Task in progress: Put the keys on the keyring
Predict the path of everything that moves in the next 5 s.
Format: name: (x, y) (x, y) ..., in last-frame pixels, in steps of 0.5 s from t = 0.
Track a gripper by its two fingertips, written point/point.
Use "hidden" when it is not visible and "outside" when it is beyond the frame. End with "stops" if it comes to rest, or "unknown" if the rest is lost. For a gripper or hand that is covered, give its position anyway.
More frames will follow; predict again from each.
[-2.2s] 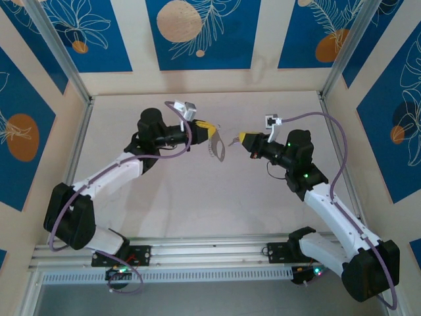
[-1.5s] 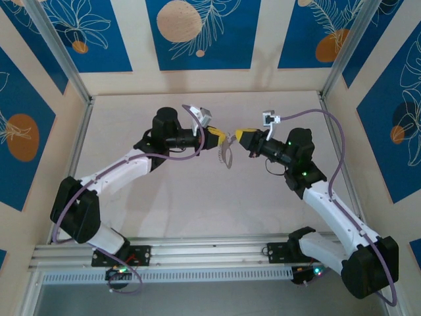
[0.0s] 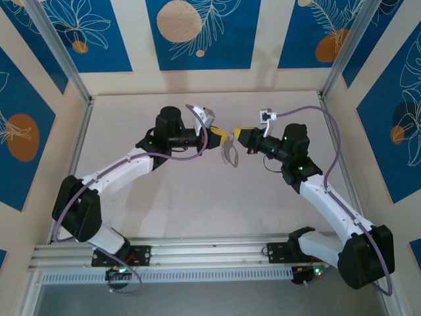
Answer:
metal key holder with rings: (230, 151) (231, 148) (233, 145) stops
robot's left gripper: (227, 137)/(227, 137) (227, 134)/(227, 134) (228, 128)/(228, 128) (231, 126)/(231, 127) stops
robot's right gripper: (236, 129)/(236, 129) (234, 134)/(234, 134) (246, 135)/(250, 135) (245, 128)/(248, 127) (237, 127)/(240, 125) (236, 125)/(237, 124) (236, 125)/(236, 125) (244, 121)/(246, 120) (238, 127)/(240, 125) (237, 131)/(237, 131) (234, 136)/(236, 134)

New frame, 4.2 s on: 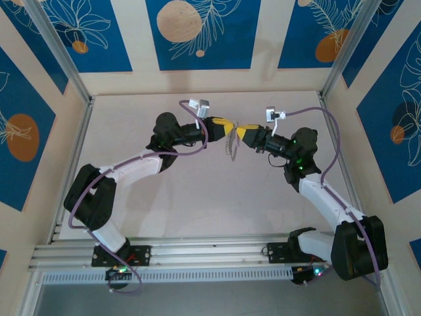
robot's left gripper: (233, 125)/(233, 126) (233, 126)/(233, 126) (233, 126)/(233, 126) (233, 126)/(233, 126) (233, 126)/(233, 126) (233, 126)/(233, 126) (222, 117)/(225, 126) (220, 117)/(222, 126) (223, 126)/(224, 133) (226, 127)/(227, 134) (228, 132)/(228, 134)
robot's right gripper: (238, 129)/(239, 128) (235, 132)/(235, 132) (244, 133)/(246, 131) (242, 128)/(243, 126) (237, 126)/(237, 126) (238, 126)/(238, 126) (237, 123)/(237, 123) (233, 129)/(233, 129) (230, 132)/(230, 132) stops

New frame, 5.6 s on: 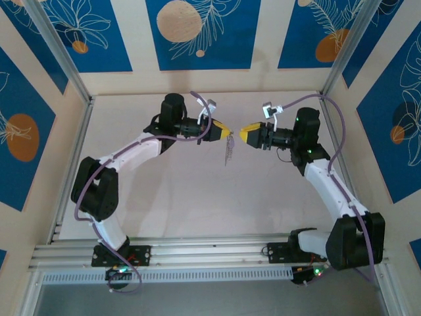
metal key holder with rings: (229, 149) (229, 145) (229, 145) (230, 145) (225, 143) (225, 142) (224, 140) (225, 142) (226, 143) stops
robot's left gripper: (230, 133)/(230, 133) (228, 127)/(228, 128) (230, 128)/(230, 128) (230, 128)/(230, 128) (229, 128)/(229, 128) (228, 125)/(228, 125) (227, 123)/(227, 123) (230, 125)/(230, 125) (230, 125)/(230, 125) (226, 121)/(227, 128) (220, 115)/(222, 126)
robot's right gripper: (239, 133)/(241, 130) (234, 143)/(236, 138) (229, 142)/(232, 137) (230, 140)/(231, 138) (225, 142)/(225, 142) (226, 143)/(228, 140) (239, 136)/(240, 132) (234, 125)/(236, 122) stops

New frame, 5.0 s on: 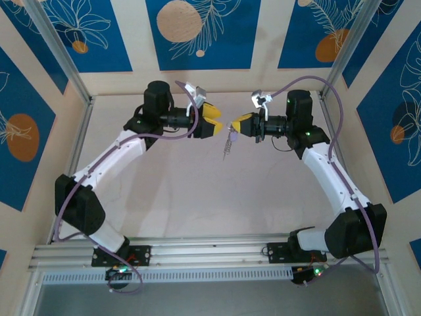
metal key holder with rings: (228, 143) (228, 147) (228, 149) (228, 149) (228, 150) (227, 150) (227, 147) (227, 144) (222, 141) (224, 141) (217, 136)
key with purple tag: (234, 135) (233, 139) (231, 141) (231, 141) (232, 141) (232, 141) (233, 137) (233, 132) (234, 128) (228, 134) (223, 134)
robot's left gripper: (220, 115)/(222, 126) (221, 125)/(222, 134) (223, 125)/(223, 133) (226, 128)/(226, 132) (227, 132)/(227, 132) (229, 132)/(229, 132) (229, 123)/(229, 123) stops
robot's right gripper: (233, 123)/(233, 123) (232, 128)/(232, 128) (229, 131)/(229, 130) (228, 131)/(228, 131) (228, 130)/(228, 130) (241, 132)/(244, 127) (234, 137)/(237, 132) (230, 139)/(232, 134) (231, 136)/(231, 136) (223, 143)/(223, 143) (219, 142)/(220, 142)

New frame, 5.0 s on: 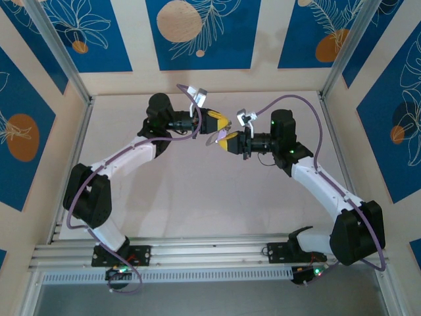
metal key holder with rings: (217, 136) (227, 139) (224, 137) (221, 134) (226, 134) (227, 135) (226, 135) (227, 136) (227, 137) (230, 139) (231, 142)
key with purple tag: (223, 134) (232, 130) (229, 129) (226, 126) (229, 125) (230, 125) (231, 125) (233, 126) (234, 127) (235, 129) (235, 132)
robot's left gripper: (228, 122)/(228, 122) (227, 118)/(227, 118) (226, 118)/(226, 118) (222, 114)/(222, 114) (224, 115)/(224, 115) (228, 117)/(228, 117) (229, 114)/(229, 114) (231, 115)/(231, 115) (232, 116)/(232, 116) (225, 109)/(226, 116) (220, 114)/(222, 123)
robot's right gripper: (219, 142)/(219, 142) (238, 145)/(241, 141) (235, 119)/(241, 120) (244, 106)/(252, 109) (237, 110)/(244, 112) (244, 121)/(249, 121) (241, 117)/(244, 116) (236, 115)/(238, 114) (234, 117)/(234, 116) (236, 115)/(236, 115) (232, 122)/(232, 122)

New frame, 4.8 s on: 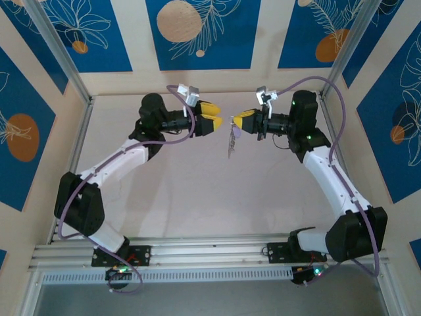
key with purple tag: (236, 130) (234, 136) (233, 138) (233, 138) (233, 137) (234, 135) (234, 132) (233, 131) (232, 132) (229, 133) (227, 133)
robot's left gripper: (220, 111)/(221, 120) (220, 120)/(222, 127) (222, 124)/(223, 130) (227, 126)/(228, 131) (229, 129)/(229, 129) (231, 127)/(231, 127) (231, 121)/(231, 121) (232, 121)/(232, 121) (232, 121)/(232, 121) (231, 122)/(231, 122) (228, 121)/(228, 121)
robot's right gripper: (234, 119)/(235, 119) (232, 127)/(232, 127) (231, 128)/(231, 128) (229, 129)/(229, 129) (230, 128)/(230, 128) (242, 125)/(245, 121) (237, 131)/(239, 127) (233, 134)/(234, 130) (231, 135)/(231, 135) (224, 137)/(224, 137) (228, 135)/(228, 135)

